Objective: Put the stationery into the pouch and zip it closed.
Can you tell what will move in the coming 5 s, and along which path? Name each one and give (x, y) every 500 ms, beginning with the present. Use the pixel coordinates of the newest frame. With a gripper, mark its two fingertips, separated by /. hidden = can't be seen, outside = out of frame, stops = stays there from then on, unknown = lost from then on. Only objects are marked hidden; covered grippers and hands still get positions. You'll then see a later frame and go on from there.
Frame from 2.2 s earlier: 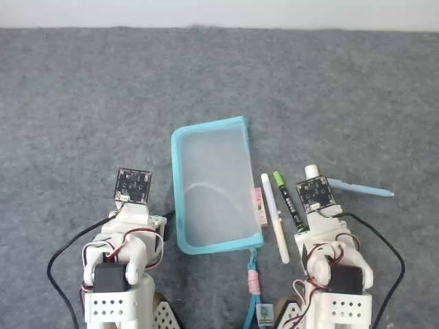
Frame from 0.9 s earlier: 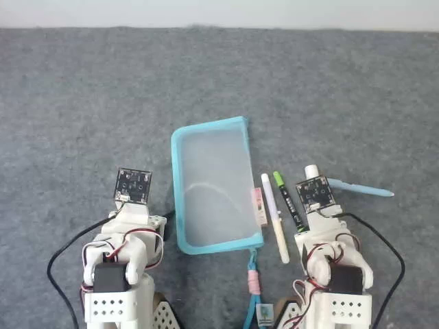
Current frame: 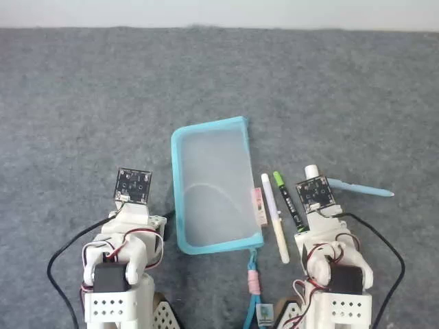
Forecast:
translucent zip pouch with blue trim: (215, 186) (215, 186) (215, 186) (214, 188) (213, 190) (202, 181) (191, 167) (182, 156) stops
black and green marker: (292, 209) (289, 210) (288, 210) (288, 210) (288, 210) hidden hidden hidden (302, 211) stops
small pink eraser: (260, 207) (260, 207) (260, 207) (260, 207) (260, 207) hidden hidden hidden (264, 175) (264, 175) hidden
left gripper: (136, 204)/(175, 210) (133, 204)/(171, 210) (126, 204)/(160, 210) (115, 200)/(150, 204) stops
right gripper: (305, 220)/(316, 217) (284, 224)/(293, 218) (269, 228)/(277, 221) (254, 237)/(263, 228) (254, 239)/(264, 229) (251, 222)/(268, 213) (251, 199)/(269, 191) (250, 186)/(269, 177) (242, 212)/(264, 200) (247, 215)/(267, 204) (259, 210)/(268, 205)

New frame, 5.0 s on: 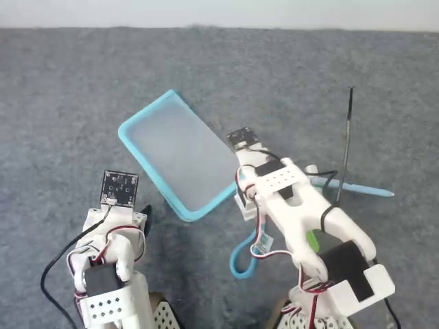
translucent zip pouch with blue trim: (182, 156) (189, 157) (189, 157) (189, 157) (199, 159) (211, 161) (208, 147) (189, 153) (195, 158) (204, 161) (178, 157)
left gripper: (115, 200)/(150, 204) (113, 197)/(148, 201) (113, 197)/(148, 201) (113, 197)/(148, 201) (119, 178)/(158, 183) (126, 155)/(170, 161) (182, 172)/(220, 186) (134, 154)/(179, 159) (126, 153)/(168, 158) (145, 162)/(184, 170) (168, 175)/(200, 191)
right gripper: (259, 210)/(268, 205) (275, 197)/(281, 194) (266, 199)/(272, 196) (266, 200)/(271, 196) (274, 187)/(280, 184) (284, 172)/(290, 169) (271, 145)/(277, 141) (248, 179)/(254, 174) (248, 203)/(253, 199) (242, 176)/(248, 171) (206, 163)/(212, 158)

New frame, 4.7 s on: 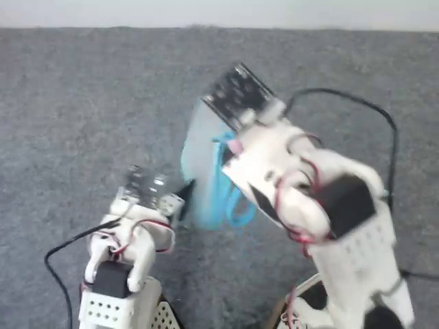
translucent zip pouch with blue trim: (209, 163) (166, 154) (162, 156) (182, 173) (194, 174) (202, 165) (210, 157) (217, 144) (217, 150) (215, 160) (213, 171)
left gripper: (156, 169)/(195, 179) (160, 174)/(192, 188) (114, 161)/(155, 164) (114, 161)/(155, 164) (120, 162)/(158, 165) (130, 165)/(165, 167) (141, 167)/(172, 170) (180, 183)/(193, 189) (182, 179)/(190, 185) (173, 171)/(180, 175) (163, 162)/(171, 164)
right gripper: (237, 154)/(244, 149) (199, 172)/(204, 167) (216, 199)/(222, 193) (237, 212)/(242, 207) (244, 197)/(249, 192) (241, 162)/(247, 157) (239, 128)/(245, 123) (256, 100)/(263, 97) (262, 127)/(268, 123) (263, 166)/(269, 163) (265, 206)/(270, 202)

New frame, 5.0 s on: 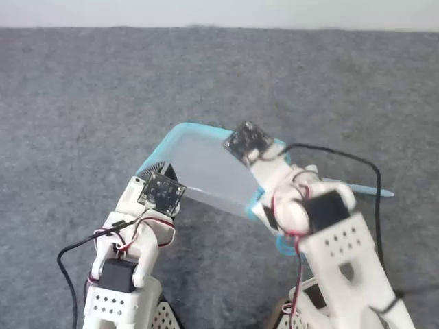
translucent zip pouch with blue trim: (213, 171) (214, 168) (214, 165) (214, 159) (214, 146) (215, 133) (185, 141) (194, 160) (199, 194) (203, 225) (210, 216)
left gripper: (163, 162)/(171, 164) (155, 158)/(166, 160) (147, 155)/(162, 157) (152, 156)/(168, 159) (175, 164)/(192, 168) (199, 171)/(215, 178) (130, 151)/(146, 149) (98, 153)/(120, 147) (65, 158)/(89, 149) (44, 164)/(67, 153) (47, 164)/(69, 153)
right gripper: (265, 206)/(270, 202) (267, 204)/(272, 200) (269, 201)/(274, 197) (263, 185)/(269, 181) (245, 149)/(251, 144) (226, 112)/(233, 108) (208, 151)/(213, 146) (243, 179)/(248, 174) (270, 209)/(275, 205) (280, 218)/(286, 214) (283, 189)/(289, 186)

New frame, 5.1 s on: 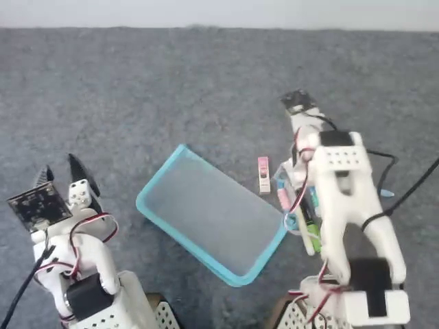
left gripper: (47, 164)/(69, 153) (61, 160)/(84, 150) (79, 156)/(103, 149) (88, 155)/(111, 149) stops
right gripper: (284, 184)/(290, 180) (298, 178)/(307, 174) (299, 201)/(315, 194) (292, 216)/(312, 207) (287, 219)/(308, 209) (284, 222)/(305, 212) (283, 221)/(303, 211) (280, 215)/(299, 205) (273, 211)/(292, 199) (267, 206)/(285, 194) (276, 205)/(293, 195)

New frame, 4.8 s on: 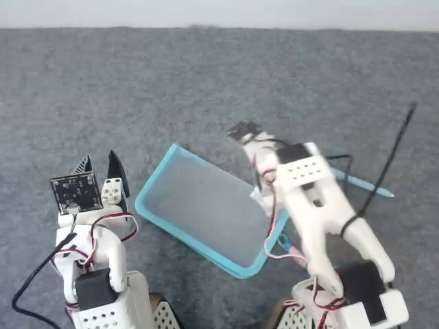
translucent zip pouch with blue trim: (211, 210) (211, 210) (195, 206) (182, 203) (182, 202) (182, 202) (182, 202) (182, 203) (184, 193) (188, 175) (191, 158)
small pink eraser: hidden (264, 175) hidden hidden hidden (262, 159) (262, 159) hidden hidden hidden (262, 159)
left gripper: (88, 155)/(111, 149) (88, 155)/(111, 149) (88, 155)/(111, 149) (88, 155)/(111, 149) (88, 155)/(111, 149) (88, 155)/(111, 149) (89, 155)/(112, 150) (100, 156)/(122, 152) (125, 162)/(145, 160) (157, 170)/(172, 171) (189, 178)/(200, 182)
right gripper: (268, 200)/(287, 188) (288, 212)/(303, 204) (268, 194)/(282, 186) (252, 178)/(265, 171) (253, 188)/(268, 178) (256, 209)/(274, 196) (263, 206)/(273, 198) (267, 201)/(272, 197) (261, 178)/(267, 174) (250, 142)/(256, 138) (239, 106)/(245, 101)

